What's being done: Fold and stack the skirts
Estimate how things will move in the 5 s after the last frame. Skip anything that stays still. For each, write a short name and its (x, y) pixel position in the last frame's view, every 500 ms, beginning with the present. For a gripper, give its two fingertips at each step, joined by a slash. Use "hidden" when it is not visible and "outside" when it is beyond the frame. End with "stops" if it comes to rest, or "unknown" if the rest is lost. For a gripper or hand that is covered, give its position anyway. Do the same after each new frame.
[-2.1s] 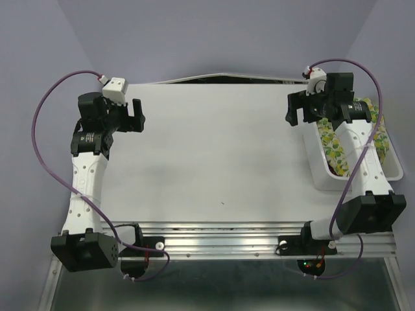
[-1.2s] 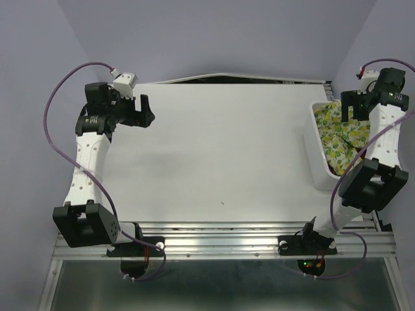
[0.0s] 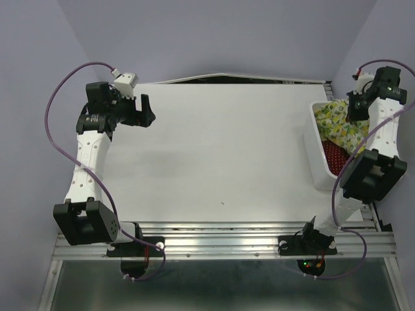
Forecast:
lemon-print skirt: (347, 126) (333, 97) (282, 72) (227, 108) (194, 151) (202, 159) (202, 159) (202, 159) (206, 154) (206, 155) (210, 160)
robot's left gripper: (136, 112)/(155, 116) (135, 107)/(154, 111) (123, 100)/(141, 100) (113, 107)/(133, 109) (120, 136)/(137, 138) (136, 140)/(149, 142) (163, 128)/(170, 129) (178, 131)/(184, 132) (183, 123)/(189, 124) (186, 117)/(191, 118) (198, 128)/(198, 128)
robot's right gripper: (348, 120)/(348, 120) (373, 58)/(373, 58) (315, 8)/(315, 8) (208, 85)/(208, 85) (215, 161)/(215, 161) (218, 177)/(224, 169) (219, 116)/(229, 108) (209, 118)/(221, 109) (210, 121)/(222, 112) (216, 118)/(228, 111) (216, 120)/(226, 112)

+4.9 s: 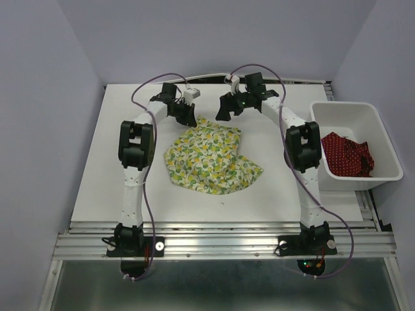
lemon-print skirt: (209, 159) (215, 168) (216, 168) (218, 168) (219, 167) (220, 164) (220, 161) (218, 166) (220, 176) (221, 179) (222, 181)
robot's left gripper: (197, 126)/(197, 126) (203, 127)/(203, 127) (214, 132)/(214, 132) (218, 130)/(218, 130) (215, 133)/(215, 134) (198, 147)/(198, 148) (190, 155)/(190, 156) (187, 159)/(186, 163) (180, 176)/(180, 179) (180, 177)/(179, 182) (179, 178)/(178, 185)
robot's right gripper: (216, 119)/(226, 111) (226, 121)/(231, 109) (225, 127)/(225, 109) (222, 139)/(221, 126) (222, 122)/(222, 122) (229, 113)/(229, 113) (230, 115)/(230, 115) (230, 126)/(230, 126) (229, 145)/(229, 145) (233, 139)/(233, 139) (240, 147)/(240, 147)

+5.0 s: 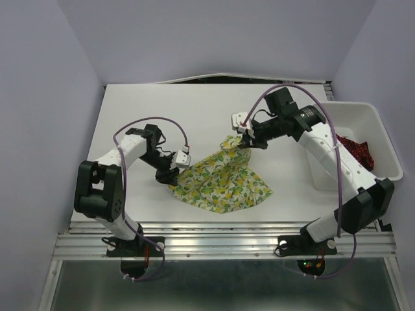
lemon-print skirt: (222, 181) (227, 183) (227, 183) (227, 183) (221, 170) (207, 137) (209, 104) (200, 131) (199, 160) (205, 154) (206, 152)
robot's left gripper: (179, 178)/(178, 185) (179, 179)/(176, 193) (183, 178)/(181, 190) (185, 186)/(184, 191) (176, 182)/(176, 182) (154, 103)/(154, 103) (139, 76)/(139, 76) (132, 90)/(132, 90) (155, 104)/(155, 104) (168, 107)/(168, 107) (168, 105)/(168, 105)
robot's right gripper: (240, 147)/(240, 147) (258, 183)/(258, 183) (259, 186)/(259, 186) (259, 186)/(259, 186) (255, 176)/(255, 176) (247, 96)/(247, 96) (254, 74)/(254, 74) (260, 90)/(260, 90) (242, 115)/(242, 115) (242, 113)/(242, 113) (242, 111)/(242, 111)

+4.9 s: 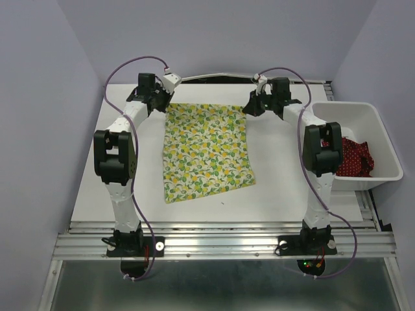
lemon-print skirt: (206, 151) (207, 156) (208, 167) (208, 169) (208, 174) (206, 182) (205, 183) (205, 183) (204, 166) (208, 161) (208, 159)
robot's left gripper: (168, 104)/(168, 104) (163, 116)/(163, 116) (165, 153)/(165, 153) (165, 162)/(165, 162) (163, 161)/(163, 161) (162, 187)/(162, 188) (161, 179)/(163, 189) (175, 172)/(176, 173) (194, 142)/(194, 142) (177, 120)/(183, 121) (176, 149)/(176, 149)
robot's right gripper: (242, 111)/(242, 111) (244, 118)/(245, 118) (249, 143)/(249, 143) (250, 147)/(250, 147) (253, 147)/(253, 147) (253, 181)/(253, 174) (252, 166)/(254, 153) (234, 160)/(235, 156) (243, 181)/(244, 178) (225, 163)/(229, 159) (192, 150)/(196, 148)

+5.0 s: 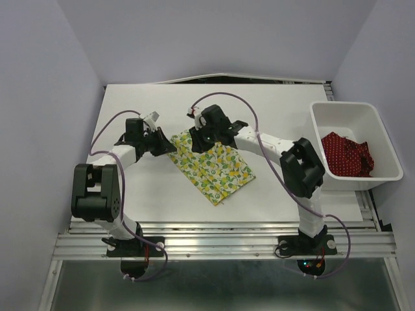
lemon-print skirt: (208, 159) (208, 159) (208, 159) (207, 159) (206, 160) (204, 161) (202, 160) (201, 158) (200, 156) stops
robot's left gripper: (176, 149)/(176, 149) (178, 155)/(178, 155) (178, 159)/(178, 159) (177, 159)/(177, 159) (176, 158)/(176, 158) (173, 158)/(173, 158) (171, 154)/(171, 154) (181, 165)/(181, 165) stops
robot's right gripper: (192, 150)/(196, 148) (185, 156)/(190, 153) (189, 156)/(190, 155) (187, 154)/(187, 154) (182, 154)/(182, 154) (178, 151)/(178, 151) (185, 153)/(185, 153) (183, 148)/(183, 148) (176, 141)/(176, 141) (175, 150)/(175, 150) (173, 150)/(173, 150)

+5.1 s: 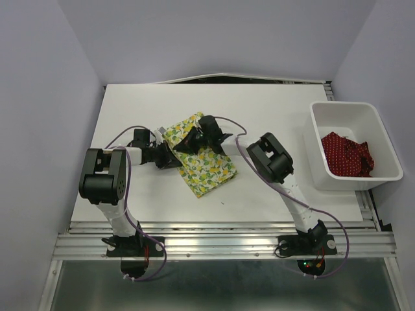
lemon-print skirt: (199, 154) (198, 154) (197, 154) (196, 154) (196, 154) (192, 149) (190, 148) stops
robot's left gripper: (181, 164)/(181, 164) (180, 164)/(180, 164) (174, 151)/(174, 151) (172, 134)/(172, 134) (169, 145)/(169, 145) (166, 136)/(166, 136) (162, 132)/(165, 132) (148, 131)/(160, 150) (180, 178)/(177, 198) (191, 173)/(191, 184) (191, 180)/(191, 180)
robot's right gripper: (173, 149)/(173, 149) (173, 147)/(173, 147) (173, 147)/(173, 147) (172, 144)/(174, 149) (175, 149)/(175, 150) (198, 149)/(199, 149) (204, 175)/(205, 175) stops

